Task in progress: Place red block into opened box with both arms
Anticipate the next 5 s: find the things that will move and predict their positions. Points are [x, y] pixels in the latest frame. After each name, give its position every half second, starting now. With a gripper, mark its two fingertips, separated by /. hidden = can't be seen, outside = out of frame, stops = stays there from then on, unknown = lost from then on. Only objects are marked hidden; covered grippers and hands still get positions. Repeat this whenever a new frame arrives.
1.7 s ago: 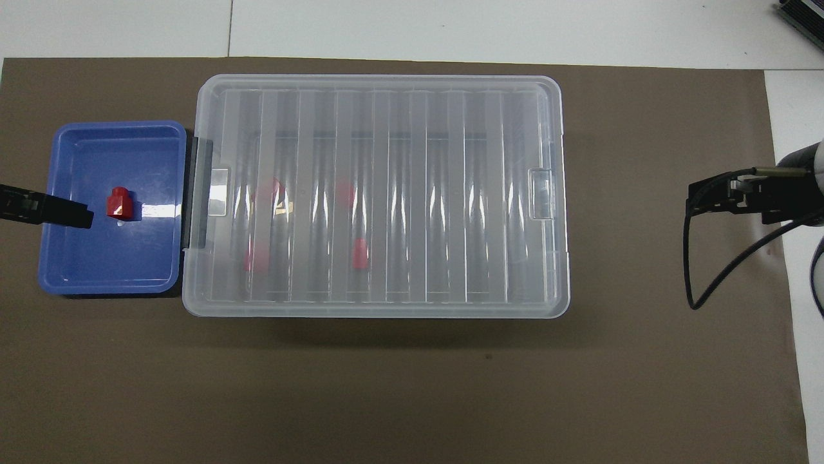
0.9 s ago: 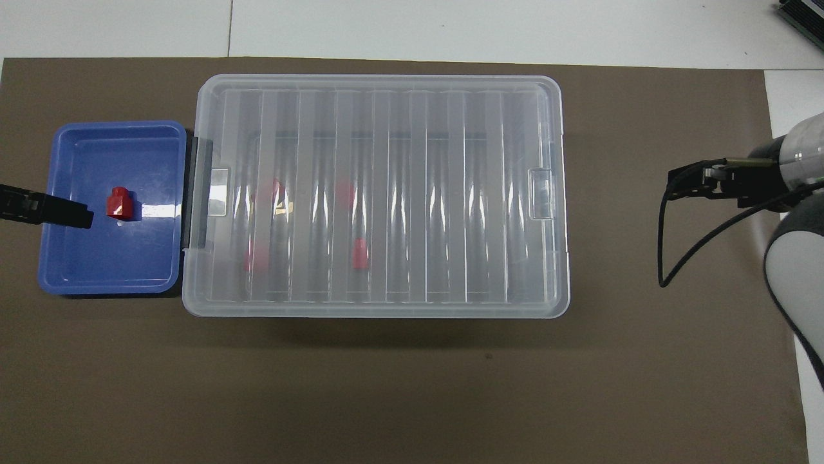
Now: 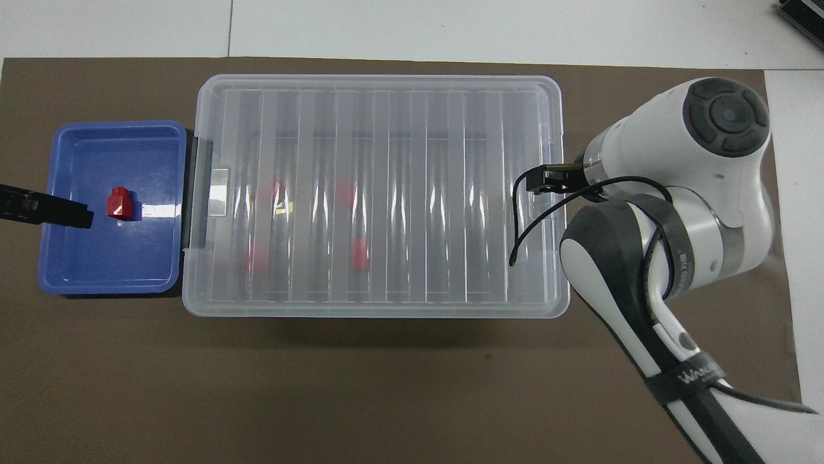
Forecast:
clear plastic lid: [377, 195] [377, 195] [394, 195] [446, 196] [496, 197] [524, 197] stops
robot's left gripper: [84, 218]/[15, 208] [84, 218]/[15, 208] [84, 218]/[15, 208] [84, 218]/[15, 208] [84, 218]/[15, 208] [65, 205]/outside [108, 196]/[55, 197] [140, 212]/[94, 213] [142, 211]/[96, 212] [135, 211]/[107, 211] [129, 212]/[113, 212]
robot's right gripper: [593, 191]/[539, 188] [598, 203]/[545, 200] [620, 207]/[566, 205] [666, 201]/[613, 205] [721, 199]/[670, 209] [747, 203]/[696, 215] [746, 202]/[695, 213] [727, 203]/[668, 204] [729, 210]/[663, 198] stops

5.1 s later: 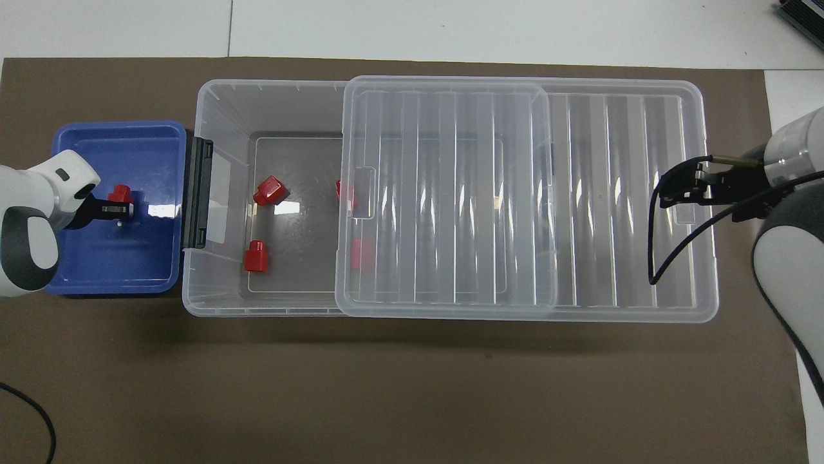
red block: [118, 200] [113, 178] [195, 174] [273, 179] hidden hidden hidden [309, 224] stops
robot's left gripper: [127, 211]/[111, 211] [101, 181]/[81, 184] [214, 167]/[194, 177] [302, 193]/[284, 200] [312, 226]/[296, 231] [319, 233]/[303, 237] [324, 231]/[296, 238] [316, 210]/[278, 221] [271, 191]/[217, 206] [101, 200]/[30, 206] [84, 208]/[14, 211]
robot's right gripper: [732, 213]/[666, 201] [732, 220]/[665, 208] [737, 220]/[671, 207] [737, 221]/[670, 207] [737, 221]/[670, 208] [739, 221]/[672, 207] [740, 222]/[673, 208] [742, 223]/[676, 209] [744, 219]/[678, 204] [724, 202]/[697, 197] [728, 190]/[728, 190]

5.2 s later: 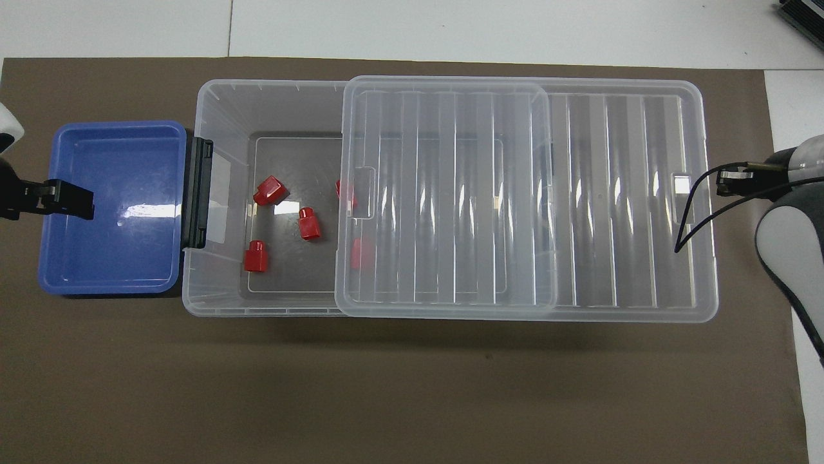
clear plastic lid: [525, 197] [525, 197] [522, 197] [484, 197] [431, 196] [387, 196] [371, 196] stops
robot's left gripper: [85, 211]/[14, 211] [92, 212]/[22, 208] [92, 212]/[22, 208] [104, 211]/[35, 206] [94, 211]/[24, 208] stops
robot's right gripper: [721, 189]/[721, 189] [714, 190]/[713, 190] [706, 195]/[705, 195] [670, 194]/[670, 194] [611, 198]/[611, 198] [568, 206]/[568, 207] [561, 209]/[560, 209] [616, 206]/[613, 207] [703, 208]/[654, 204] [772, 207]/[705, 199] [774, 210]/[705, 197]

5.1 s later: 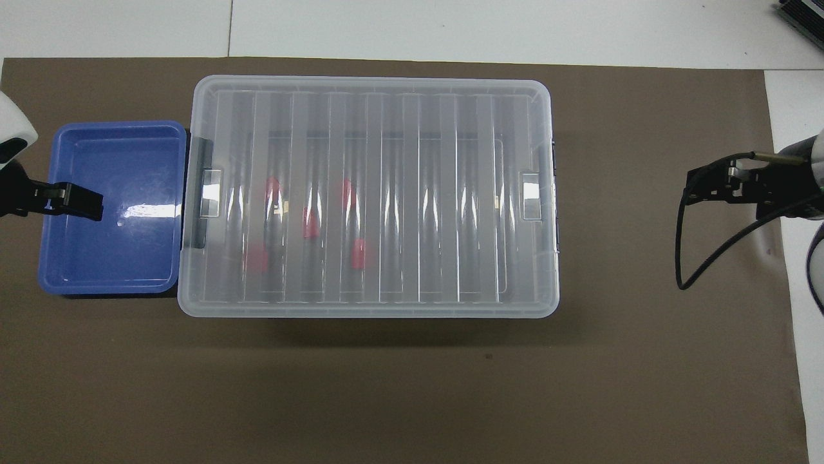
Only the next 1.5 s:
robot's right gripper: [758, 211]/[689, 197] [752, 211]/[683, 197] [740, 212]/[671, 201] [740, 214]/[672, 203]

